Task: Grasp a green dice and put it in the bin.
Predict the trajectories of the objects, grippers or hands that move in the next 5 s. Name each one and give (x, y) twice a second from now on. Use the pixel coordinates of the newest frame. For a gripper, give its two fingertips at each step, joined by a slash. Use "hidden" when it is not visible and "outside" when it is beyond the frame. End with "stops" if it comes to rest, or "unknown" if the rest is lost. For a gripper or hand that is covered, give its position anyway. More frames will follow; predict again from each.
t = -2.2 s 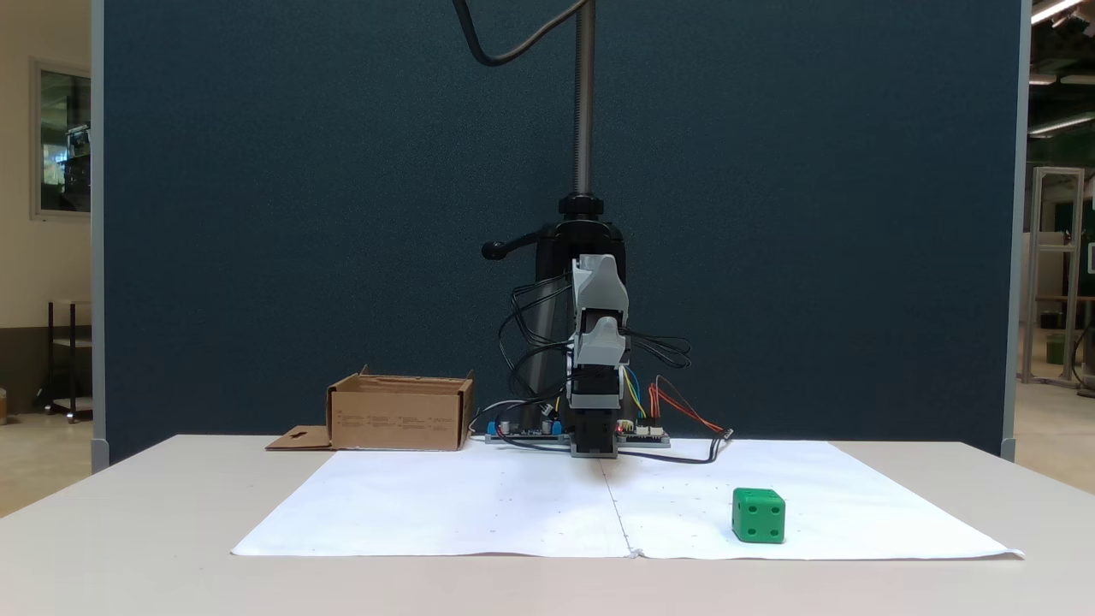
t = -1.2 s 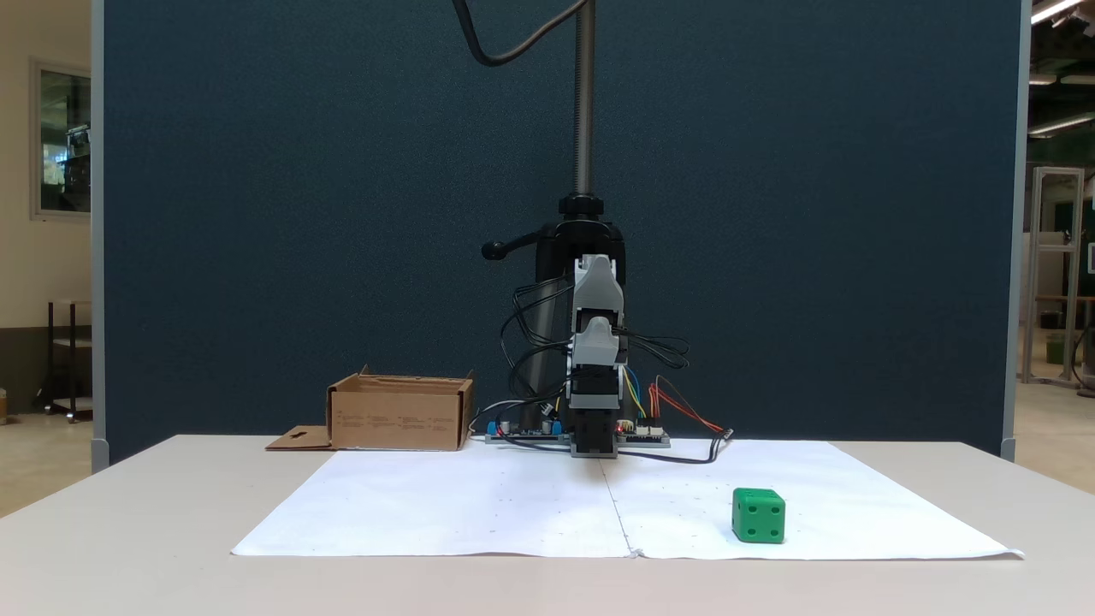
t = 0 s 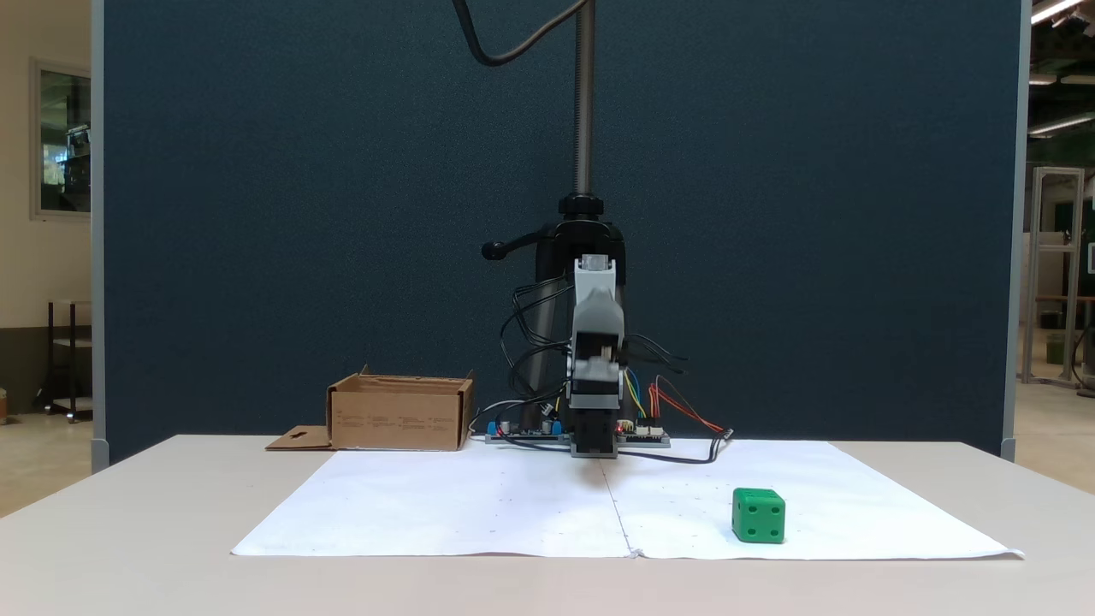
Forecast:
robot gripper: (599, 291)/(599, 358) (621, 356)/(618, 363) (633, 287)/(628, 334) (642, 293)/(630, 331) (649, 319)/(638, 336) (686, 334)/(671, 349) (736, 337)/(722, 354) (755, 371)/(739, 383) (765, 404)/(751, 412) (766, 433)/(755, 436) (761, 453)/(750, 451)

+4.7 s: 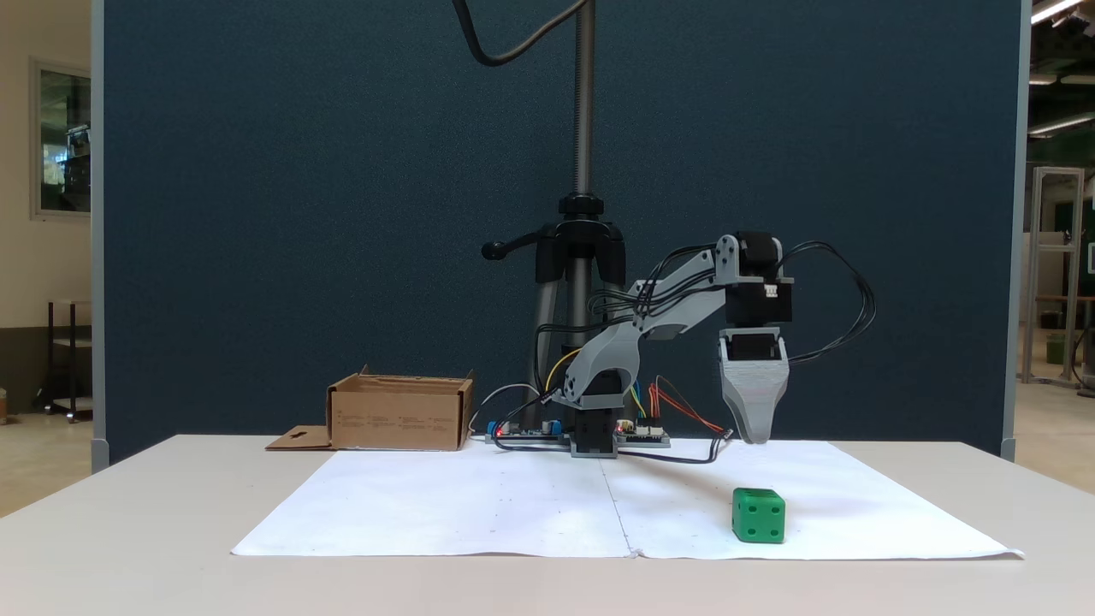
robot gripper: (760, 441)/(749, 441) (761, 460)/(751, 457) (763, 469)/(753, 464) (767, 474)/(756, 469) (769, 482)/(758, 478) (766, 504)/(756, 497) (763, 525)/(755, 517) (764, 539)/(755, 527) (763, 544)/(754, 530) (760, 543)/(752, 530) (747, 538)/(741, 527)

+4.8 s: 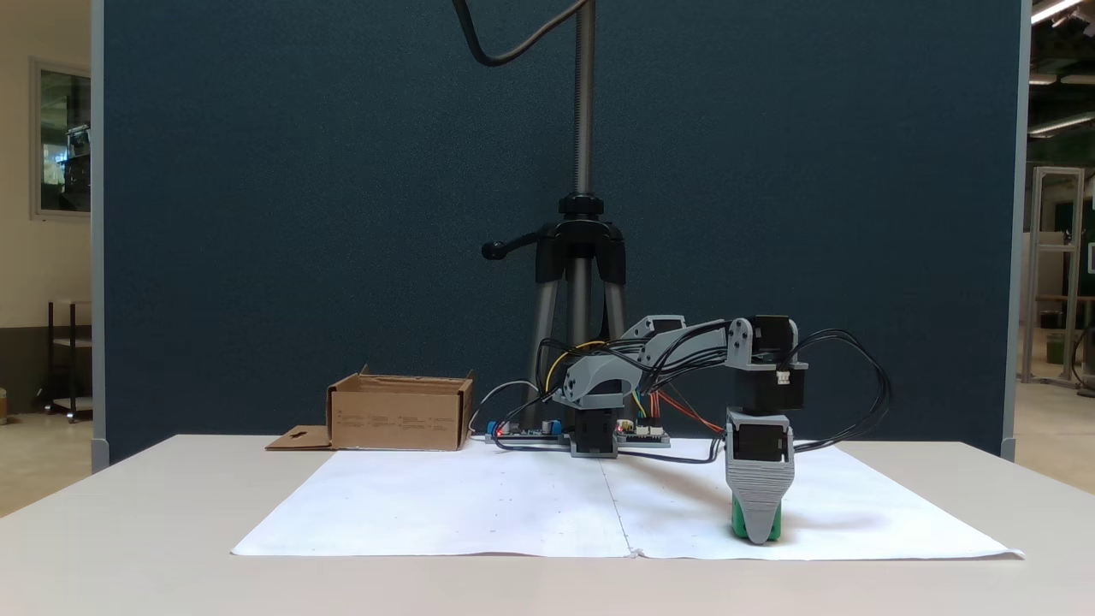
green dice: (756, 515) (731, 508) (705, 445) (629, 408) (528, 365) (424, 318) (403, 332) (407, 359) hidden hidden hidden
robot gripper: (758, 542)/(751, 530) (731, 532)/(727, 522) (704, 467)/(701, 460) (621, 430)/(628, 423) (511, 382)/(535, 382) (397, 329)/(440, 337) (376, 342)/(420, 348) (382, 370)/(424, 372) (375, 378)/(428, 383) (368, 358)/(425, 370) (413, 333)/(464, 352)

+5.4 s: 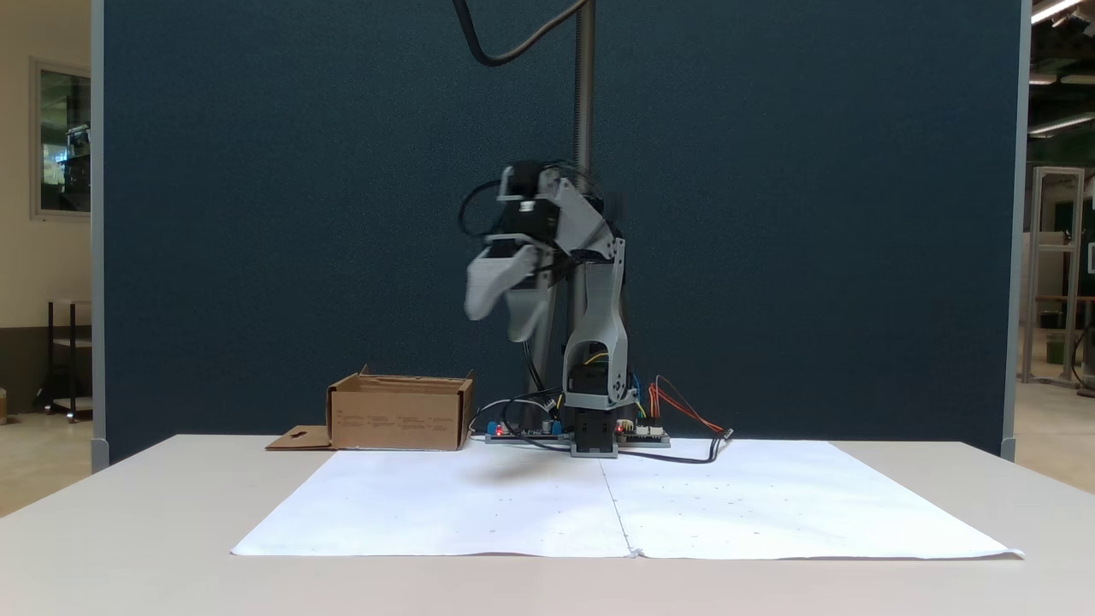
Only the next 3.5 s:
robot gripper: (474, 317)/(518, 341) (575, 320)/(580, 344) (583, 349)/(586, 382) (592, 377)/(592, 420) (599, 397)/(597, 449) (600, 380)/(598, 442) (602, 339)/(601, 407) (604, 293)/(604, 361)

